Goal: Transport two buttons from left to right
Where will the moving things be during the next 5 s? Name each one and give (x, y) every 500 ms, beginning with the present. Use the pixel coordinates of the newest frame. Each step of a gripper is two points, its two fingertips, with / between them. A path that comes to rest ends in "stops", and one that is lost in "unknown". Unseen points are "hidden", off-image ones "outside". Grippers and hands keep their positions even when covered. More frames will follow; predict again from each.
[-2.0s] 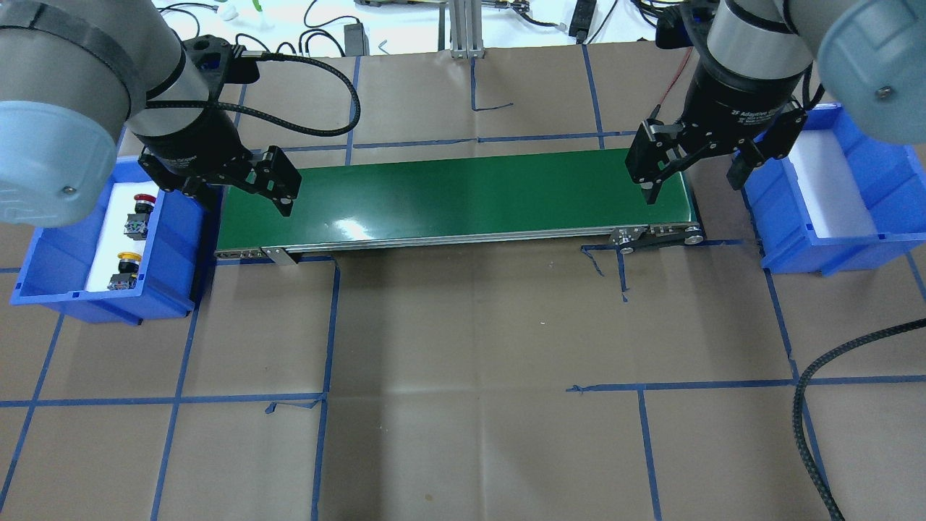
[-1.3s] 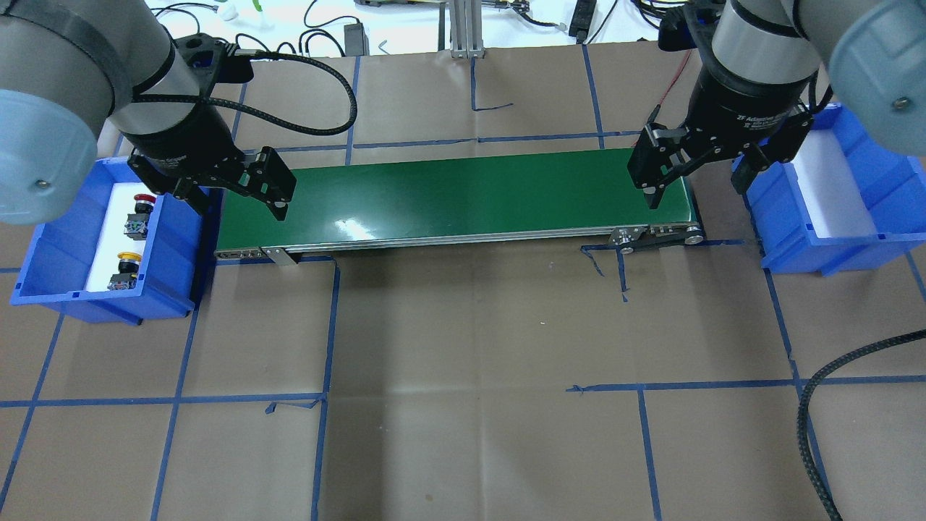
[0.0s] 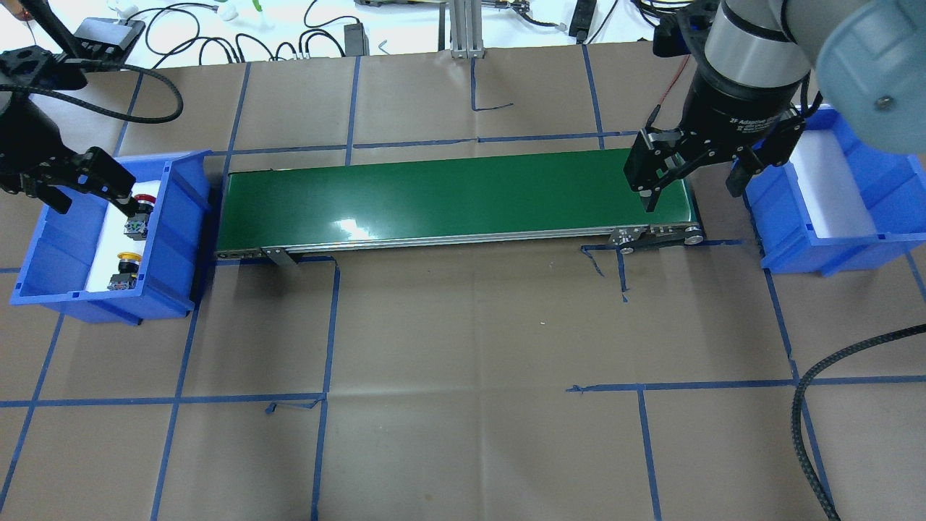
yellow-capped push button: (126, 271) (126, 271) (126, 271) (126, 271) (126, 271) (126, 271) (123, 271) (102, 261) (53, 231) (110, 188) (196, 177)
robot's left gripper: (73, 207)/(136, 210) (27, 218)/(85, 221) (38, 224)/(93, 227) (67, 237)/(119, 238) (96, 257)/(145, 257) (106, 263)/(153, 264) (118, 266)/(146, 266) (103, 251)/(121, 251) (52, 214)/(71, 213) (105, 168)/(126, 168) (206, 158)/(227, 158)
robot's right gripper: (649, 205)/(728, 192) (648, 204)/(726, 192) (638, 200)/(716, 190) (632, 189)/(710, 180) stops

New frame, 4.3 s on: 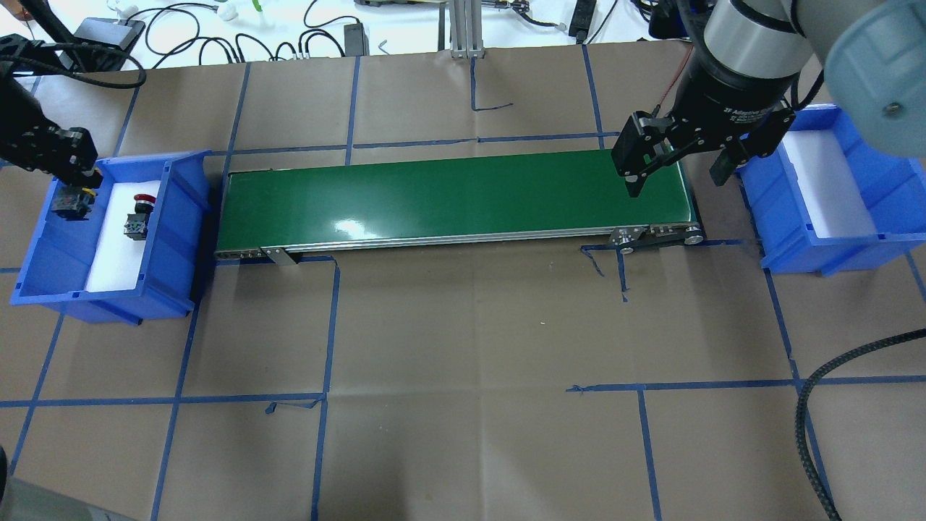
yellow-capped push button: (75, 200) (177, 172) (238, 189) (273, 202) (285, 205) (298, 204) (312, 203) (324, 203) (337, 201) (350, 200) (363, 200)
robot's left gripper: (76, 185)/(96, 184) (176, 154)/(197, 154) (249, 171)/(268, 171) (268, 194)/(286, 194) (265, 195)/(293, 195) (241, 173)/(294, 172) (206, 135)/(266, 134) (180, 128)/(240, 128) (97, 144)/(155, 145) (46, 172)/(101, 173) (67, 197)/(119, 198)

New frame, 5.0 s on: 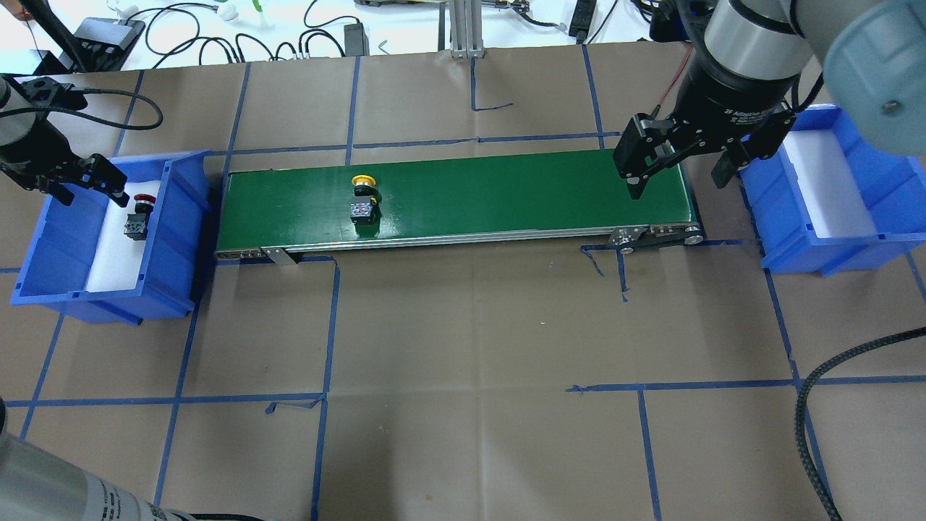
yellow-capped push button: (365, 200) (377, 199) (388, 198) (402, 198) (414, 196) (425, 195) (437, 194) (449, 194) (461, 193) (474, 192) (486, 192)
red-capped push button: (140, 216) (140, 216) (140, 216) (140, 215) (138, 215) (129, 207) (92, 183) (104, 161) (175, 153) (240, 163) (259, 180)
robot's left gripper: (70, 199)/(122, 201) (90, 216)/(140, 218) (108, 223)/(156, 225) (115, 222)/(161, 224) (127, 219)/(154, 220) (125, 210)/(147, 211) (82, 184)/(106, 185) (77, 164)/(102, 163) (169, 149)/(195, 148) (232, 165)/(258, 164) (250, 184)/(274, 183)

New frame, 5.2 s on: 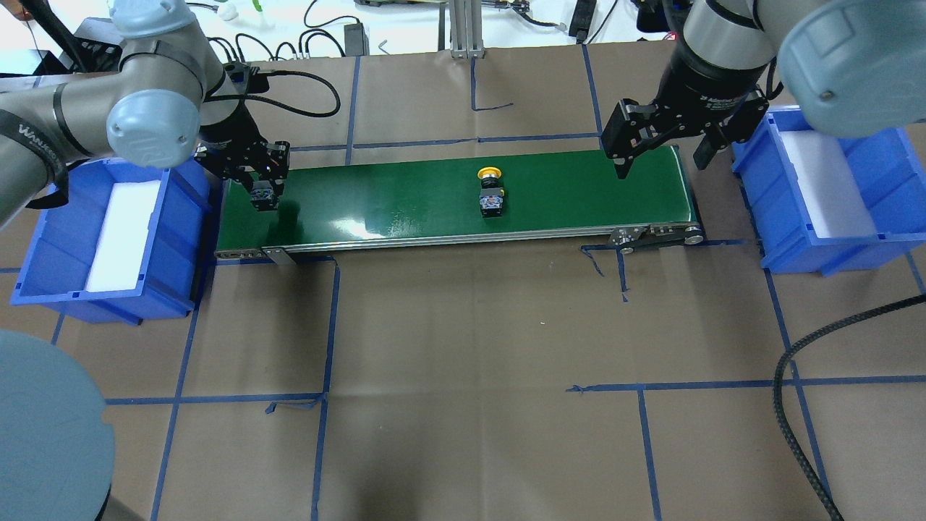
yellow-capped push button: (491, 191) (503, 190) (517, 190) (529, 188) (542, 188) (555, 187) (570, 187) (582, 185) (596, 184) (614, 181) (726, 129)
red-capped push button: (263, 187) (267, 194) (271, 203) (283, 204) (296, 204) (309, 203) (323, 202) (336, 201) (348, 200) (361, 200) (374, 198)
robot's left gripper: (255, 190)/(278, 189) (259, 198)/(282, 197) (261, 206)/(284, 206) (245, 201)/(292, 200) (226, 181)/(280, 179) (212, 183)/(274, 181) (210, 202)/(279, 201) (202, 200)/(274, 198) stops
robot's right gripper: (622, 173)/(695, 165) (600, 149)/(666, 143) (596, 146)/(658, 141) (591, 148)/(651, 145) (581, 145)/(637, 145) (571, 156)/(626, 159) (568, 167)/(622, 169) (568, 179)/(621, 181) (569, 189)/(615, 190) (598, 187)/(620, 187) (688, 134)/(714, 136)

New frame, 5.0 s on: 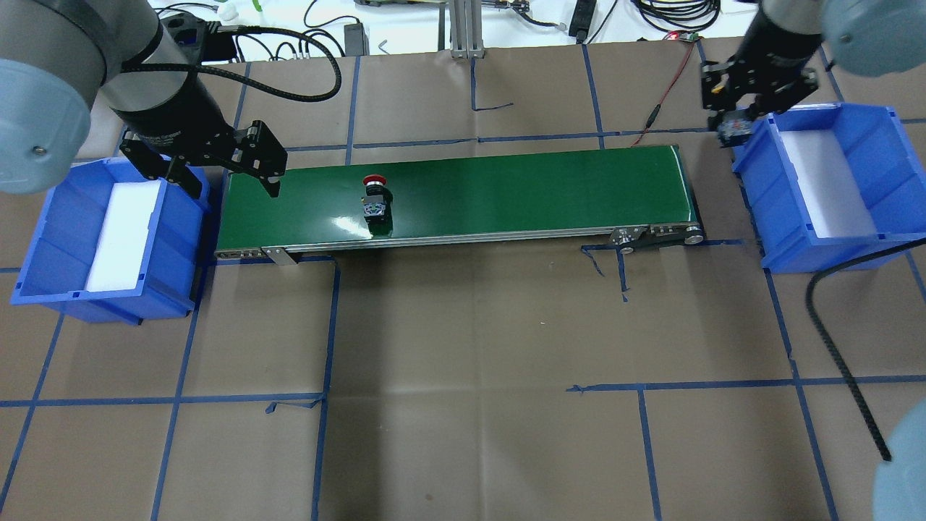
yellow-capped push button: (736, 124) (859, 127) (890, 143) (863, 176) (843, 205) (830, 213) (820, 213) stops
red-capped push button: (375, 198) (388, 198) (401, 197) (414, 196) (427, 195) (440, 195) (454, 194) (467, 194) (479, 192) (492, 191) (506, 190)
robot's right gripper: (704, 129)/(731, 131) (863, 114)/(893, 115) (871, 141)/(896, 141) (837, 177)/(861, 177) (823, 210)/(847, 209) (816, 216)/(842, 216) (813, 201)/(868, 200) (863, 134)/outside (825, 64)/(900, 68) (712, 79)/(788, 82) (645, 123)/(721, 117)

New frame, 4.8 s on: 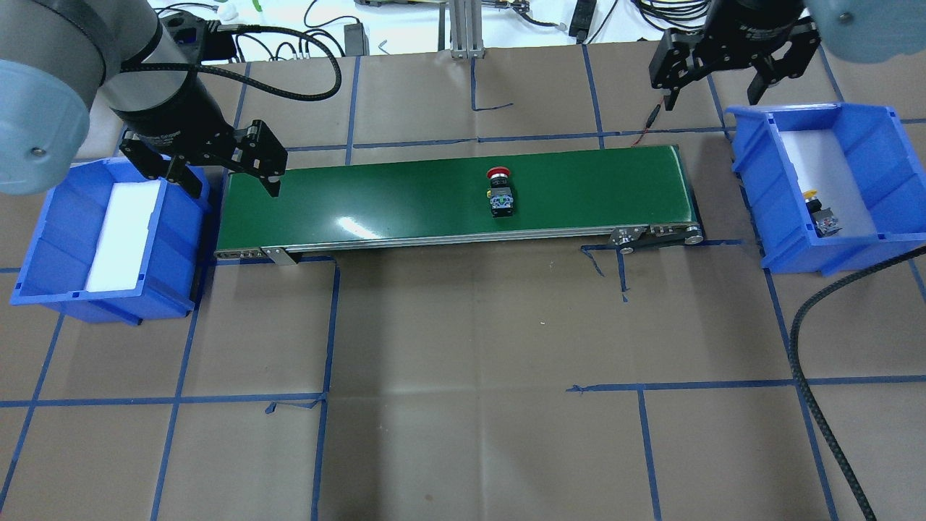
red-capped push button: (499, 191) (513, 189) (526, 188) (539, 188) (551, 188) (566, 186) (579, 186) (592, 185) (601, 184) (666, 165) (791, 132)
robot's right gripper: (673, 103)/(750, 98) (633, 141)/(707, 136) (625, 162)/(697, 158) (605, 148)/(671, 145) (583, 146)/(643, 146) (569, 156)/(624, 156) (566, 175)/(619, 176) (566, 187)/(616, 187) (583, 198)/(607, 198) (627, 173)/(652, 175) (778, 130)/(807, 130)

